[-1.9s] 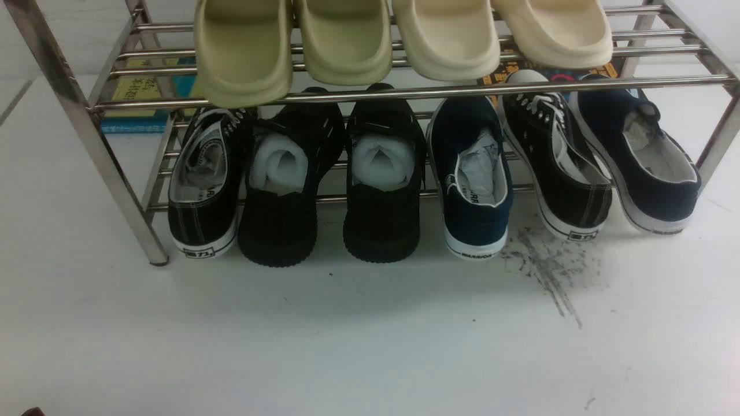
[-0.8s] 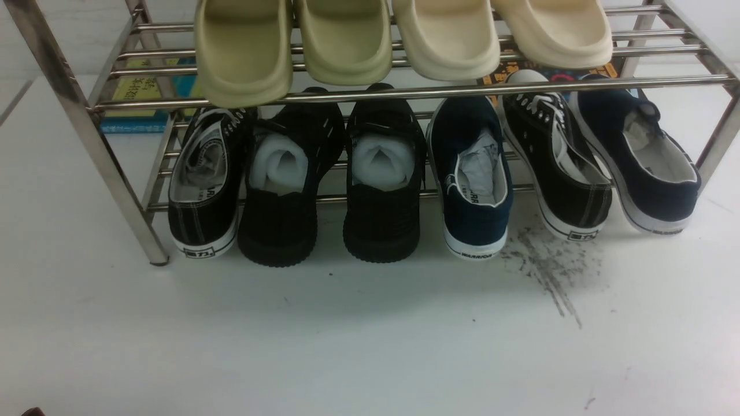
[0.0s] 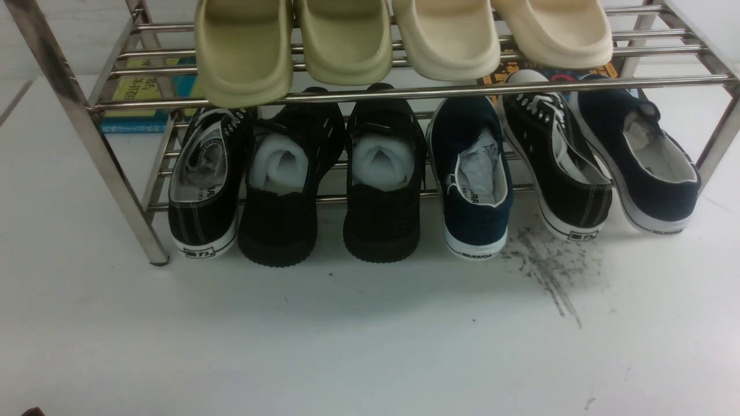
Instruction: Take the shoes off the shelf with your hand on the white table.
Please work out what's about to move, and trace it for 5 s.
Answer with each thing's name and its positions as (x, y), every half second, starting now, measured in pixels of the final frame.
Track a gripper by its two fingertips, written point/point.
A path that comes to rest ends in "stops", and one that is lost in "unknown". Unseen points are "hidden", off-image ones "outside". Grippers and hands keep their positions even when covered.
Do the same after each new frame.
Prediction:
navy slip-on shoe: (637, 156) (637, 156) (637, 156) (637, 156) (637, 156) (637, 156) (638, 157) (652, 159) (688, 156) (682, 289) (567, 340)
robot's right gripper: outside outside outside (719, 272)/(726, 273) (640, 197)/(672, 189) (610, 160)/(641, 151) (606, 172)/(636, 166) (634, 167)/(636, 166) (706, 176)/(709, 175) (721, 327)/(725, 327) (572, 387)/(576, 387)

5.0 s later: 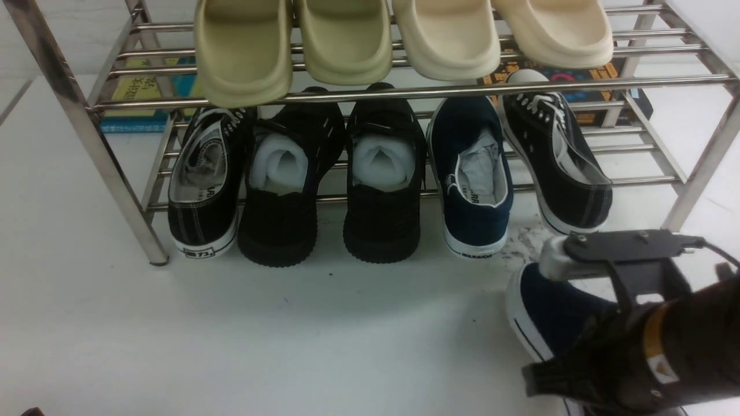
navy slip-on shoe: (567, 340) (554, 340) (547, 341) stops
navy slip-on shoe: (472, 174) (472, 174) (472, 174) (472, 174) (472, 175) (473, 175) (494, 169) (525, 191) (523, 240) (503, 292) (468, 331)
robot's right gripper: (572, 387)/(576, 387) (518, 400)/(526, 400) (526, 358)/(585, 353) (450, 213)/(505, 194) (437, 183)/(483, 179) (435, 199)/(454, 197) (458, 181)/(463, 181) (498, 205)/(503, 204) (511, 253)/(517, 250) (429, 412)/(438, 406) (421, 415)/(431, 413)

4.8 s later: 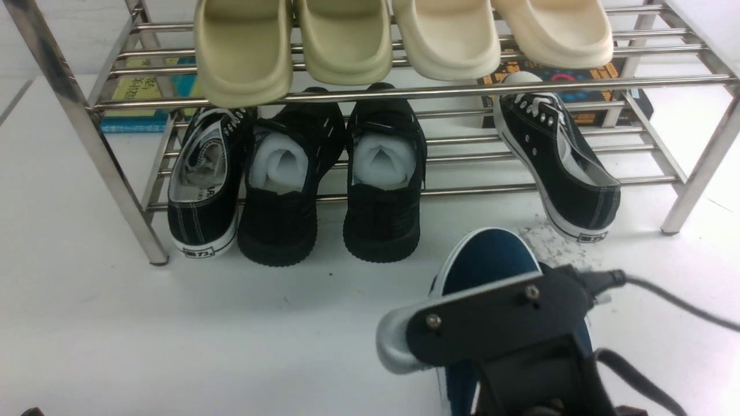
navy slip-on shoe: (494, 325) (417, 343) (414, 341) (423, 336) stops
robot's right gripper: outside (360, 410)/(371, 408) (380, 394)/(393, 392) (358, 398)/(389, 394) (416, 343)/(481, 323) outside outside outside outside outside (739, 392)/outside

